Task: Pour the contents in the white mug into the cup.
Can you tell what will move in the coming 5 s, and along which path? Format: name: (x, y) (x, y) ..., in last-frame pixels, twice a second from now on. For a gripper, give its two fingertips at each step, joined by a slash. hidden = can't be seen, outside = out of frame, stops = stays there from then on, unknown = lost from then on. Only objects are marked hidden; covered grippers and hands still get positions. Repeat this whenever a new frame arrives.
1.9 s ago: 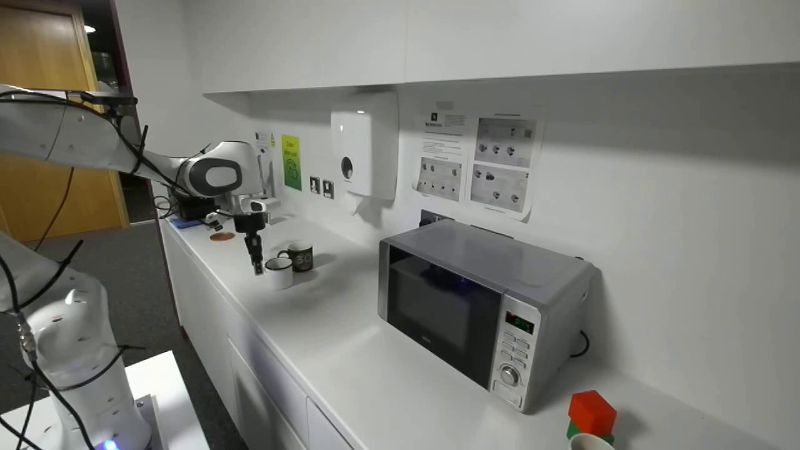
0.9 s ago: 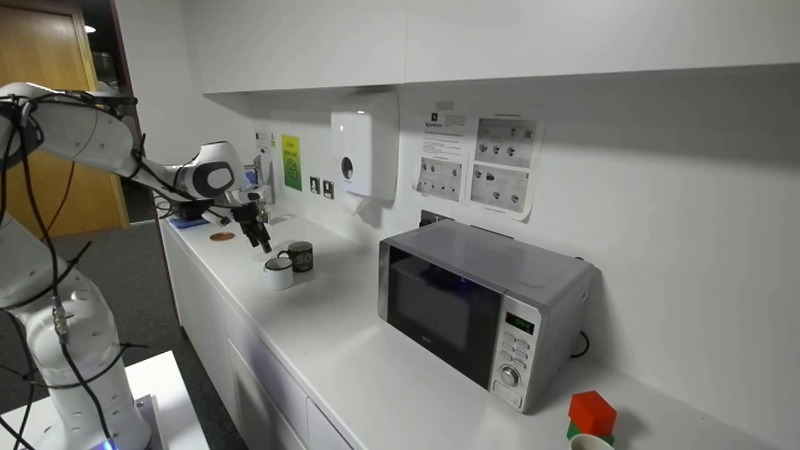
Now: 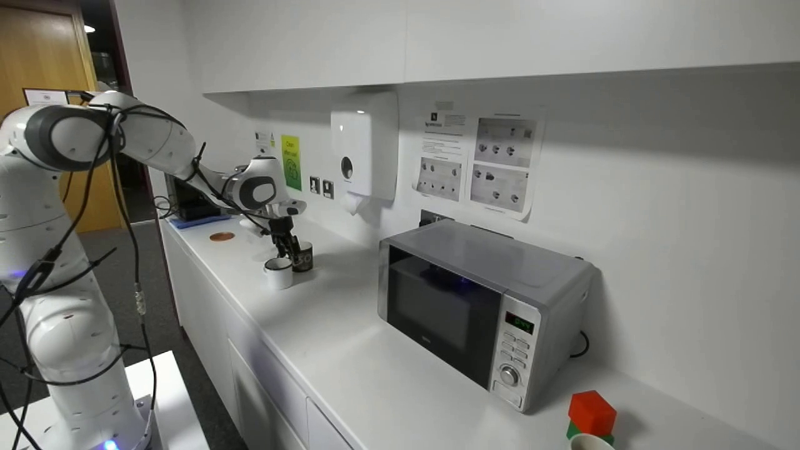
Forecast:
white mug: (279, 273) (279, 273) (279, 273) (280, 274) (282, 275) (281, 276) (278, 274) (274, 268) (268, 259) (263, 249) (261, 243)
gripper: (297, 264)/(285, 257) (299, 272)/(287, 264) (302, 279)/(291, 270) (300, 283)/(290, 273) (294, 285)/(290, 280) (291, 285)/(290, 284) (287, 284)/(286, 283) (278, 274)/(278, 274) (275, 261)/(275, 260) (273, 249)/(272, 249) (273, 242)/(272, 242)

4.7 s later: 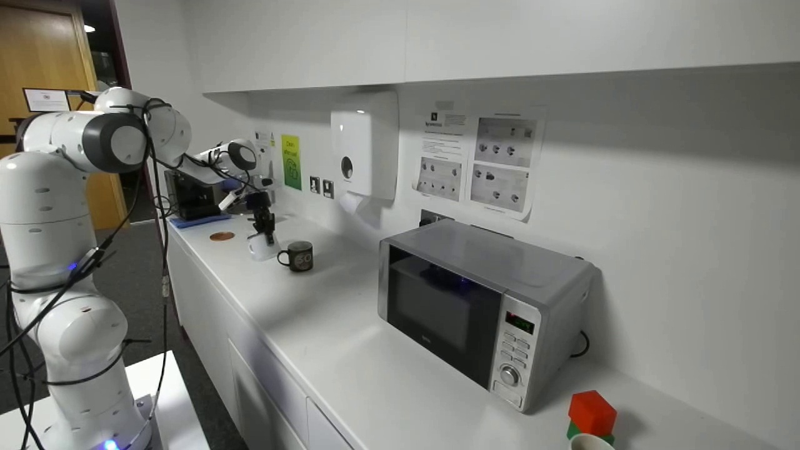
white mug: (261, 246) (261, 242) (261, 242) (260, 244) (260, 244) (260, 244) (257, 247) (256, 241) (259, 232) (262, 226) (264, 223)
gripper: (273, 246)/(272, 246) (272, 240)/(271, 241) (272, 242)/(271, 243) (272, 242)/(271, 243) (272, 242)/(271, 243) (272, 243)/(271, 243) (267, 248)/(266, 248) (266, 242)/(265, 243) (268, 231)/(267, 231) (270, 224)/(270, 225) (272, 220)/(271, 221)

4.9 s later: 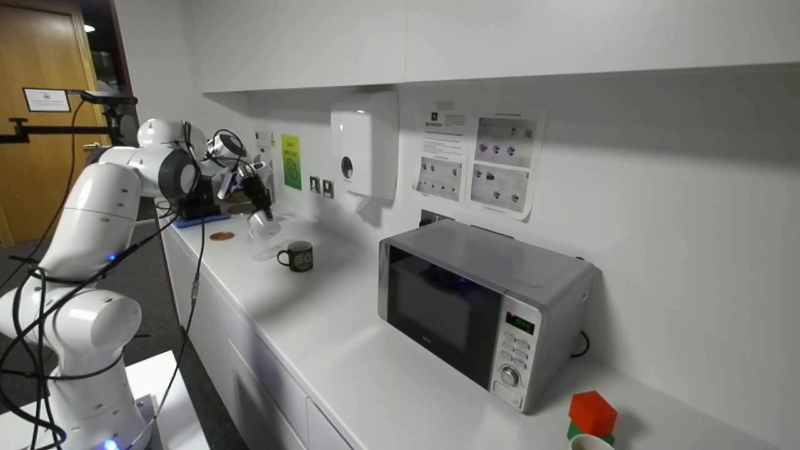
gripper: (272, 221)/(271, 221) (273, 218)/(272, 219) (271, 214)/(271, 215) (271, 210)/(271, 211) (274, 209)/(274, 210) (272, 210)/(271, 211) (271, 209)/(270, 210) (272, 208)/(272, 209) (272, 207)/(272, 208) (271, 203)/(270, 204) (267, 201)/(267, 202)

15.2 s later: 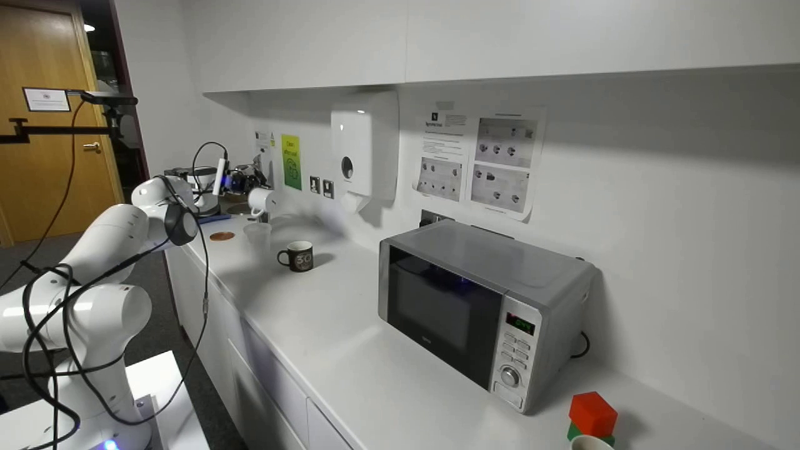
small dark piece: (264, 217) (264, 217) (263, 231) (260, 254) stops

